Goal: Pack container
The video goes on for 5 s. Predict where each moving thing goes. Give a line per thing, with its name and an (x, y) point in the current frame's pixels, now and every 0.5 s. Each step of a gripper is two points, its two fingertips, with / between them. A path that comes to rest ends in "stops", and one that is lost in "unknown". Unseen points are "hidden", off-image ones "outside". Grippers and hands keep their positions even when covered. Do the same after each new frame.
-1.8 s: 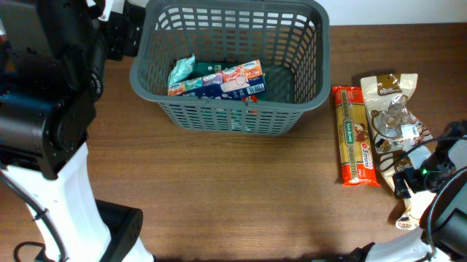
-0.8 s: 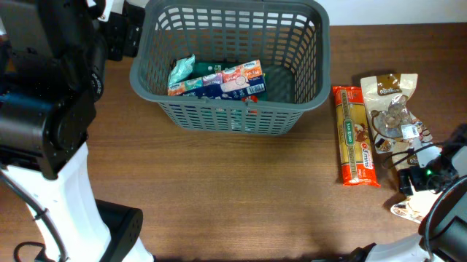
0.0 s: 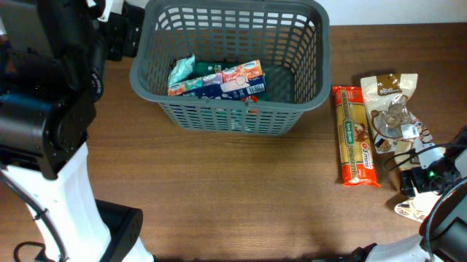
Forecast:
beige and brown snack pouch: (421, 182) (421, 182) (422, 182) (423, 170) (424, 158) (432, 85) (370, 35) (300, 35) (261, 56) (244, 69) (245, 73)
robot's left gripper: outside/(126, 6) outside/(126, 6) outside/(126, 6) outside/(126, 6) outside/(126, 6) outside/(126, 6) outside/(126, 8) (24, 2)/(105, 21) outside/(17, 127) outside/(28, 99) outside/(20, 127)
robot's right gripper: (402, 191)/(435, 185) (405, 190)/(436, 186) (403, 189)/(436, 185) (411, 187)/(430, 185) (421, 181)/(421, 181) (439, 80)/(439, 80) (353, 12)/(354, 12) (292, 31)/(293, 30) (251, 59)/(251, 59) (243, 75)/(243, 75) (245, 79)/(245, 79)

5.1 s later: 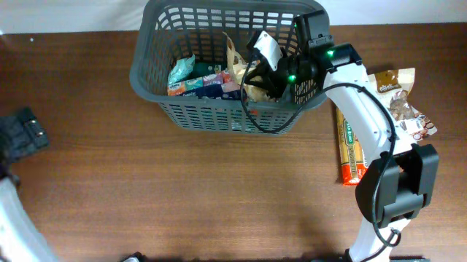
beige and brown snack pouch: (245, 74) (242, 83) (260, 87) stops
beige and brown snack pouch: (395, 109) (395, 109) (395, 109) (395, 109) (395, 109) (395, 109) (395, 109) (396, 106) (388, 90) (341, 37) (261, 14)
robot's left gripper: outside/(32, 129) (35, 174)/(74, 154) (37, 169)/(75, 150) (45, 172)/(81, 154) (48, 174)/(83, 155) stops
robot's right gripper: (246, 80)/(246, 80) (250, 96)/(267, 69) (251, 31)/outside (367, 32)/(418, 13) (421, 71)/outside (400, 110)/(433, 99) (386, 121)/(413, 108) (384, 122)/(406, 111) (395, 108)/(398, 108) outside (251, 6)/(253, 2)

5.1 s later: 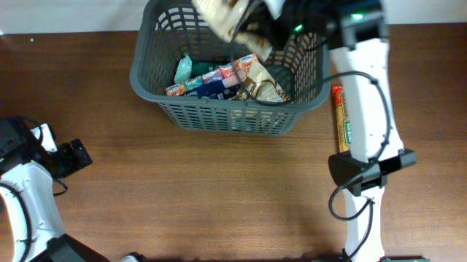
beige and brown snack pouch: (232, 22) (223, 65) (205, 63) stops
orange spaghetti packet: (355, 136) (355, 136) (355, 136) (355, 136) (355, 136) (355, 136) (355, 136) (357, 126) (363, 79) (313, 38) (262, 55)
robot's right gripper: (241, 27)/(242, 23) (239, 69)/(255, 40) (322, 8)/outside (368, 71)/(406, 78) (337, 131)/(371, 132) (337, 136)/(368, 137) (335, 125)/(366, 125) (350, 128)/(354, 128) (362, 68)/(365, 68) outside (250, 47)/(252, 43)

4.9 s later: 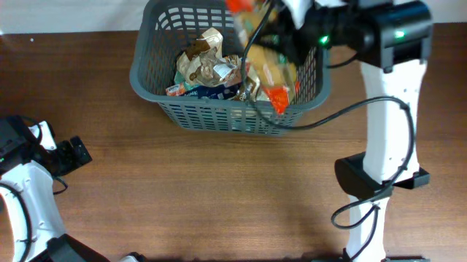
orange spaghetti packet: (263, 49) (254, 79) (241, 95) stops
robot's left gripper: (49, 172)/(84, 153) (50, 171)/(85, 152) (48, 167)/(83, 149) (9, 144)/(52, 124) outside/(10, 126) outside/(41, 170) (9, 231)/(74, 203) (29, 226)/(88, 203) (42, 219)/(96, 197) (48, 225)/(101, 204) (55, 233)/(107, 212)
robot's right gripper: (252, 39)/(254, 36) (251, 84)/(265, 54) (263, 60)/(286, 28) (423, 22)/outside outside outside outside (386, 220)/(439, 229) (368, 191)/(414, 197) (367, 191)/(414, 197) (369, 182)/(414, 190)

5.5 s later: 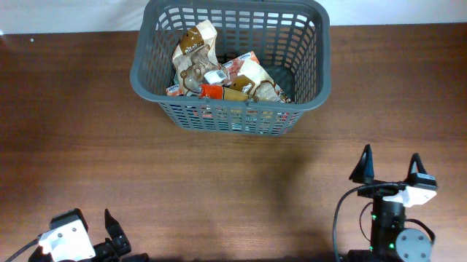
robot's left gripper: (55, 233)/(107, 213) (55, 233)/(107, 213) (55, 233)/(107, 213) (55, 233)/(107, 213) (59, 172)/(114, 162) (101, 158)/(143, 155) (114, 165)/(151, 160) stops
robot's right gripper: (369, 146)/(412, 154) (359, 147)/(398, 155) (352, 153)/(390, 160) stops

